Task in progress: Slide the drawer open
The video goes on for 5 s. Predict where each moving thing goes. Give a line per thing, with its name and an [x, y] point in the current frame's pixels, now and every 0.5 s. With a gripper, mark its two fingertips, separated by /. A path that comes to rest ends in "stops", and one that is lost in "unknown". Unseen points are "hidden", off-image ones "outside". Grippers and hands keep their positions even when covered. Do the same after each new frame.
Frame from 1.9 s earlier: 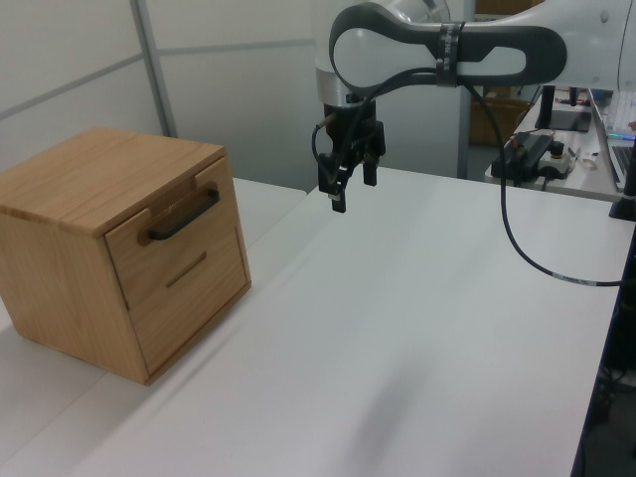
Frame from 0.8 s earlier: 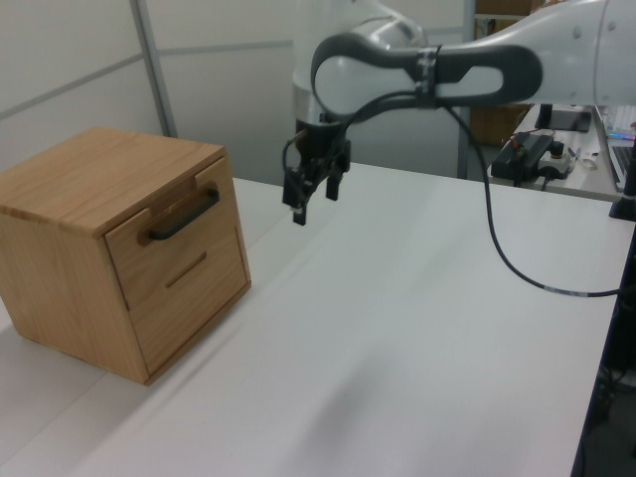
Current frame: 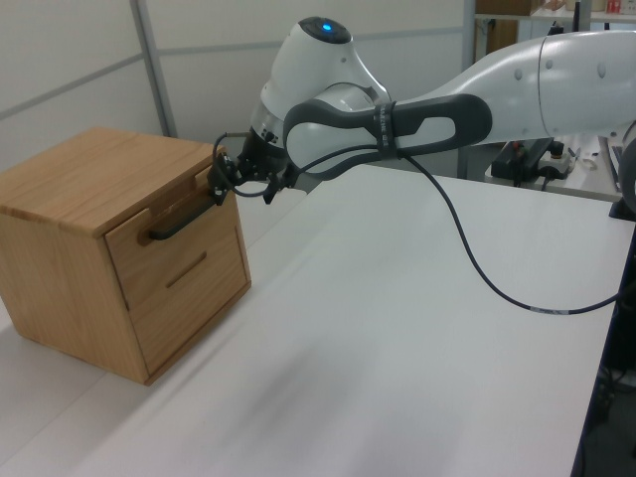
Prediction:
wooden drawer with black handle: [121, 216] [121, 216] [121, 216] [121, 216] [121, 216] [122, 216] [127, 217] [143, 221] [165, 227] [188, 234] [206, 239]
gripper: [265, 201]/[220, 202] [265, 213]/[221, 196] [255, 229]/[215, 207] [234, 230]/[195, 206] [219, 230]/[188, 208] [205, 224]/[192, 215] [203, 222]/[195, 216] [226, 227]/[217, 222] [252, 232]/[243, 227] [278, 237]/[269, 233] [300, 241]/[290, 238]

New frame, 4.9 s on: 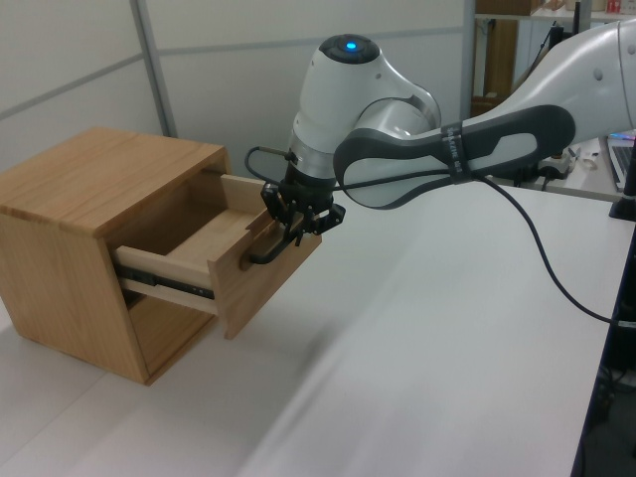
wooden drawer with black handle: [205, 238] [213, 240] [221, 242] stops
gripper: [297, 241]/[288, 237] [307, 243]/[297, 240] [320, 248]/[310, 245] [326, 251]/[315, 248] [345, 247]/[307, 240] [344, 217]/[289, 209] [372, 210]/[330, 233] [374, 211]/[347, 241] stops

